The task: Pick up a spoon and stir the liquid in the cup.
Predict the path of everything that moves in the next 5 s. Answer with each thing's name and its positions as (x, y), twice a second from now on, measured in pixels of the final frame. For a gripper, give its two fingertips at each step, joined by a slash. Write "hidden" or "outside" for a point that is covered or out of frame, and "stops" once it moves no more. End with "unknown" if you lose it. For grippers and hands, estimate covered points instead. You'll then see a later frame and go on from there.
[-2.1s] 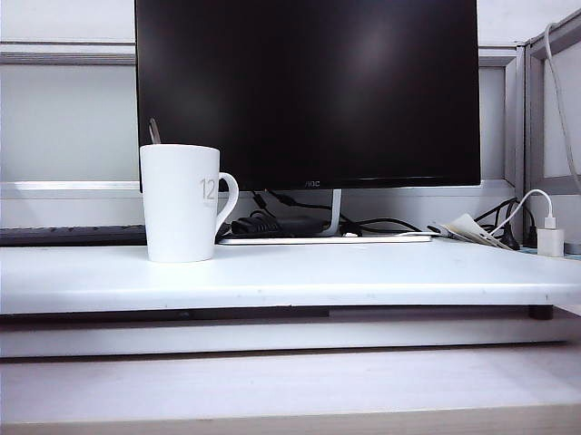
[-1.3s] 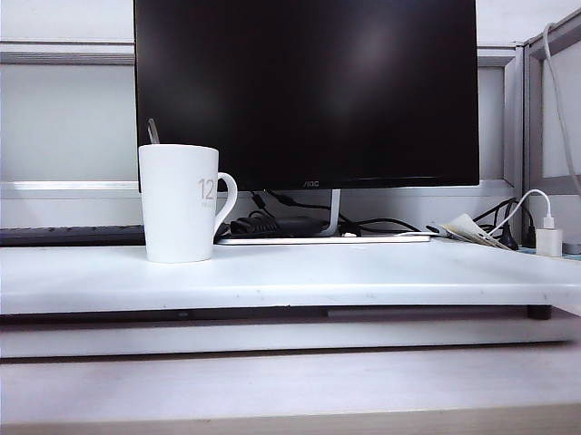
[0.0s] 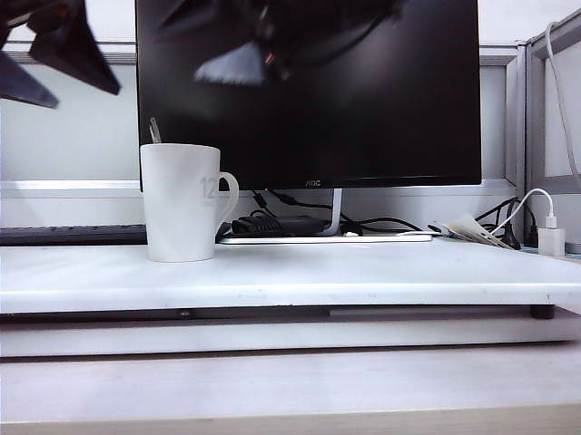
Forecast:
metal spoon: (170, 188) (170, 188) (170, 188) (169, 187) (174, 168) (199, 100) (196, 135) (187, 171) (190, 180) (183, 171) (178, 159)
robot's left gripper: (61, 107)/(121, 93) (54, 118)/(116, 104) (50, 126)/(110, 117) (30, 142)/(93, 138) (27, 148)/(89, 144) (59, 88)/(120, 77) (72, 87)/(132, 74) (72, 86)/(132, 74) (71, 90)/(130, 78) stops
robot's right gripper: (152, 28)/(194, 73) (133, 108)/(176, 131) (121, 110)/(164, 128) (121, 127)/(144, 133) (137, 126)/(140, 127) (190, 24)/(192, 26) (174, 63)/(176, 65) (157, 88)/(159, 90) (177, 95)/(179, 96) (170, 119)/(172, 120) (158, 71)/(160, 72)

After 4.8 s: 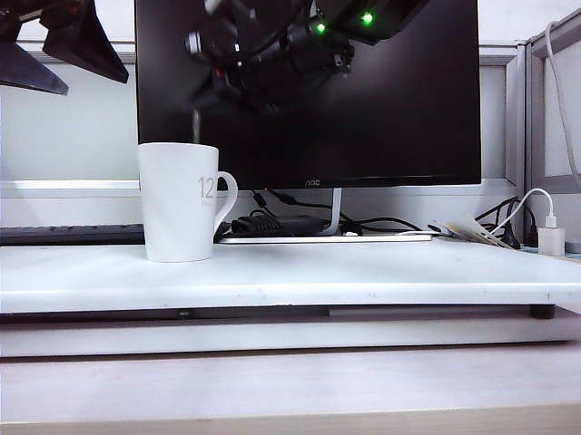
metal spoon: (194, 172) (169, 150) (174, 149) (190, 174) (181, 172) (184, 166) (186, 177) (185, 170) (191, 181) (180, 187) (169, 187)
robot's left gripper: (70, 93)/(130, 81) (70, 93)/(130, 81) (70, 94)/(130, 82) (70, 96)/(129, 84) (69, 99)/(128, 87) (69, 99)/(128, 87) (69, 99)/(128, 87) (69, 99)/(128, 87) (69, 99)/(128, 87) (69, 94)/(129, 82) outside
robot's right gripper: (182, 107)/(185, 108) (157, 100)/(159, 102) (163, 78)/(165, 79) (173, 122)/(175, 123) (153, 73)/(155, 75) (182, 122)/(184, 123) (151, 79)/(152, 81) (183, 113)/(185, 114) (163, 90)/(182, 101) (162, 35)/(208, 67) outside

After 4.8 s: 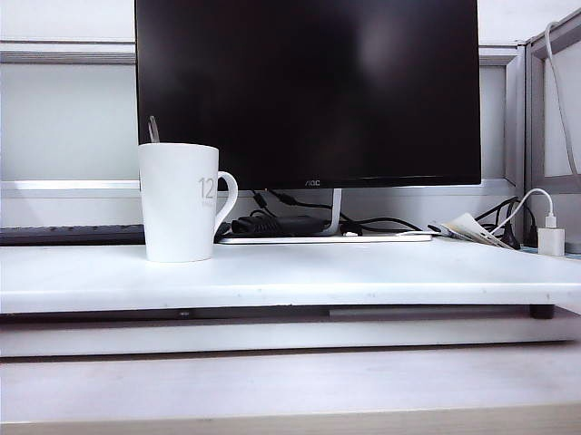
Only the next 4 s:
robot's right gripper: outside outside outside (576, 74)/outside outside outside outside outside outside

